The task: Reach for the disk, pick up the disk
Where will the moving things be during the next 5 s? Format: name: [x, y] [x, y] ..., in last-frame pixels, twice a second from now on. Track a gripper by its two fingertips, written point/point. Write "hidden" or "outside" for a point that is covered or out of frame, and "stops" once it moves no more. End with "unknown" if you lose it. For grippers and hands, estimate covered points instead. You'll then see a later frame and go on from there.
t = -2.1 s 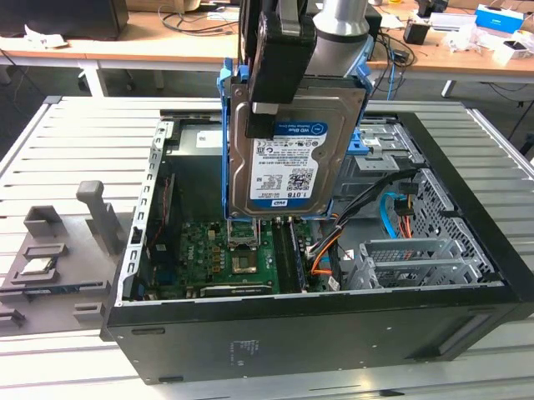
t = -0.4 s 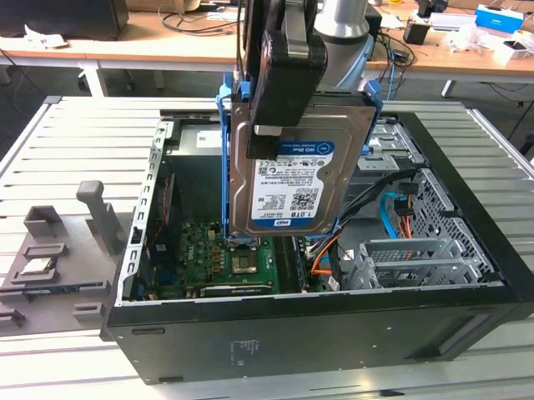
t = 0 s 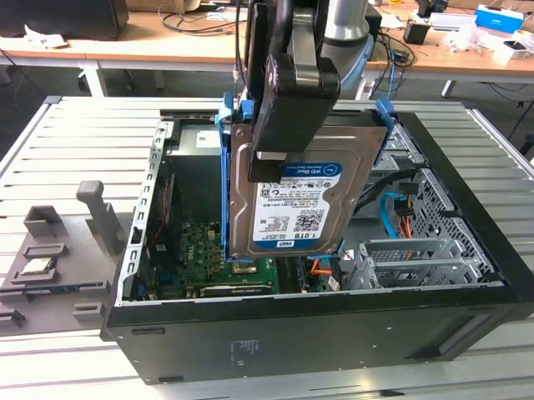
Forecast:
hard disk in blue caddy: [300, 190] [302, 200] [308, 204] [316, 204] [335, 204] [352, 203] [367, 203] [386, 203] [400, 202] [413, 202] [426, 202]
black two-finger gripper: [264, 181]/[264, 164] [266, 192]/[266, 174] [273, 196]/[272, 177] [282, 196]/[281, 177] [305, 196]/[303, 177] [324, 195]/[321, 177] [342, 195]/[338, 177] [364, 194]/[358, 177] [381, 194]/[374, 176] [395, 194]/[388, 176] [409, 193]/[402, 176]

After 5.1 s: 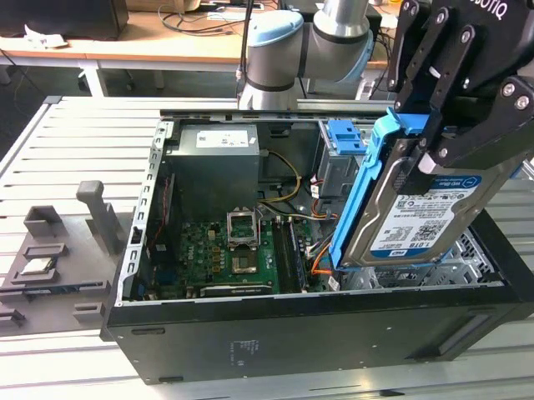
hard disk in blue caddy: [428, 202] [436, 203] [444, 204] [452, 205] [458, 206] [464, 207] [468, 209] [472, 211] [476, 212] [480, 210] [483, 209]
black two-finger gripper: [412, 193]/[405, 176] [422, 195]/[414, 177] [431, 196]/[422, 178] [440, 197]/[431, 180] [448, 198]/[438, 181] [454, 199]/[444, 182] [459, 202]/[449, 184] [464, 204]/[454, 186] [469, 205]/[459, 188] [472, 203]/[462, 186] [475, 202]/[465, 185]

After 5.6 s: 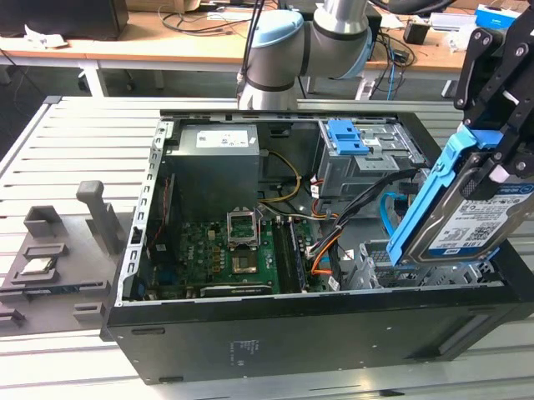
hard disk in blue caddy: [487, 207] [487, 208] [486, 210] [485, 212] [484, 213] [483, 215] [481, 217] [477, 216] [471, 212] [465, 208] [459, 205]
black two-finger gripper: [479, 199]/[469, 182] [479, 201]/[469, 184] [478, 203]/[468, 186] [478, 204]/[468, 188] [477, 206]/[467, 189] [476, 208]/[466, 191] [474, 210]/[464, 194] [470, 209]/[461, 194] [464, 206]/[455, 190] [458, 202]/[449, 187] [452, 198]/[444, 183]

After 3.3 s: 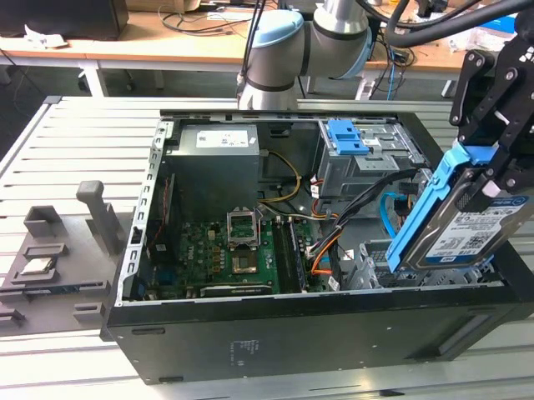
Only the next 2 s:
hard disk in blue caddy: [480, 217] [474, 214] [468, 210] [462, 206] [455, 202]
black two-finger gripper: [472, 211]/[463, 195] [466, 207]/[457, 192] [460, 203]/[452, 188] [454, 199]/[446, 185] [448, 196]/[440, 181]

